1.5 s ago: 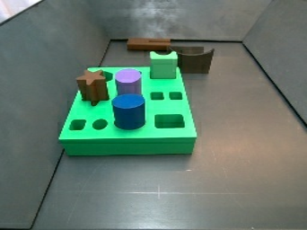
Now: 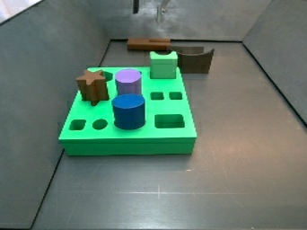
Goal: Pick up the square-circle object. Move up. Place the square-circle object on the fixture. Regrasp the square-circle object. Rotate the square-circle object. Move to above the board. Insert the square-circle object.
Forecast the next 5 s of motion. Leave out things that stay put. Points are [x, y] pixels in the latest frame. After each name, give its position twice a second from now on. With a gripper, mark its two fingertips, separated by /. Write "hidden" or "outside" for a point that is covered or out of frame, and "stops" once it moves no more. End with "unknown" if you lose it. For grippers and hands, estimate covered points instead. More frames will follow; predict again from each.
brown two-pronged square-circle peg: [149, 44] [149, 44] [149, 44] [149, 44] [149, 44] [149, 44] [149, 44] [149, 45] [149, 45] [150, 43] [150, 37]
gripper: [160, 22]/[138, 14] [159, 26]/[143, 18] [155, 30]/[143, 22] [156, 35]/[147, 27] [156, 41]/[153, 32] [153, 43]/[151, 35] [153, 49]/[151, 40] [152, 54]/[151, 44] [152, 51]/[152, 47] [151, 51]/[151, 47] [153, 48]/[152, 44]

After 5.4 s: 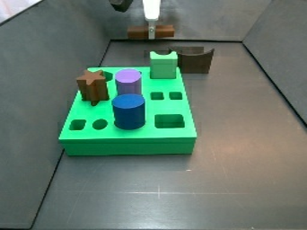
brown two-pronged square-circle peg: [151, 32] [152, 20] [152, 3] hidden hidden [173, 0] [189, 1] [196, 1] [195, 3] [195, 16] [194, 31]
gripper: [153, 37]/[152, 33] [154, 24]/[153, 21] [154, 8]/[153, 6] outside outside outside outside [206, 5]/[190, 7] [204, 6]/[189, 7] [201, 16]/[186, 16] [199, 44]/[185, 43]

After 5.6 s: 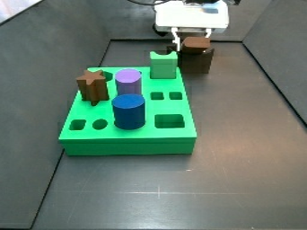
gripper: [199, 54]/[186, 54] [208, 51]/[179, 51] [213, 30]/[182, 30] [208, 19]/[176, 19] [188, 18]/[156, 18] [168, 32]/[136, 31] [164, 51]/[135, 44] [161, 55]/[140, 42] [157, 56]/[146, 37] [154, 56]/[151, 33] [156, 56]/[157, 31]

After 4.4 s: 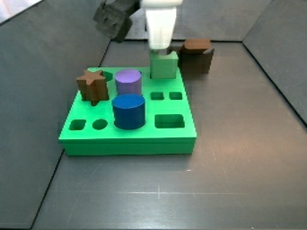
brown two-pronged square-circle peg: [195, 50] [195, 50] [195, 50] [195, 50] [195, 50] [192, 47] [180, 32] [168, 17] [156, 5] [148, 7] [140, 8]
green board with shaped holes: [130, 112] [130, 112] [131, 112] [133, 112] [136, 111] stops
gripper: [155, 57]/[150, 34] [155, 56]/[155, 31] [167, 57]/[167, 32] [177, 57]/[177, 33] [184, 57]/[184, 33] [192, 58]/[191, 33] [193, 38]/[192, 27] [175, 14]/[175, 3] outside outside outside

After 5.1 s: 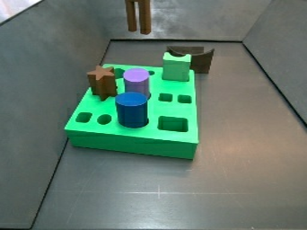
brown two-pronged square-circle peg: [138, 9] [137, 9] [137, 10] [136, 10] [135, 11] [134, 25] [135, 38] [135, 40] stops
gripper: outside outside outside outside outside [128, 7]/[143, 7] [129, 31]/[143, 31] [130, 32]/[143, 32] [130, 32]/[143, 32] [121, 20]/[153, 20] [118, 2]/[152, 1]

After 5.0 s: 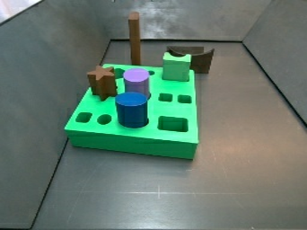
gripper: [118, 2]/[152, 1] [118, 4]/outside [121, 5]/outside [125, 6]/outside [131, 6]/outside [138, 6]/outside [143, 5]/outside [148, 4]/outside [150, 3]/[119, 1] [151, 2]/[118, 2] [150, 20]/[119, 19]

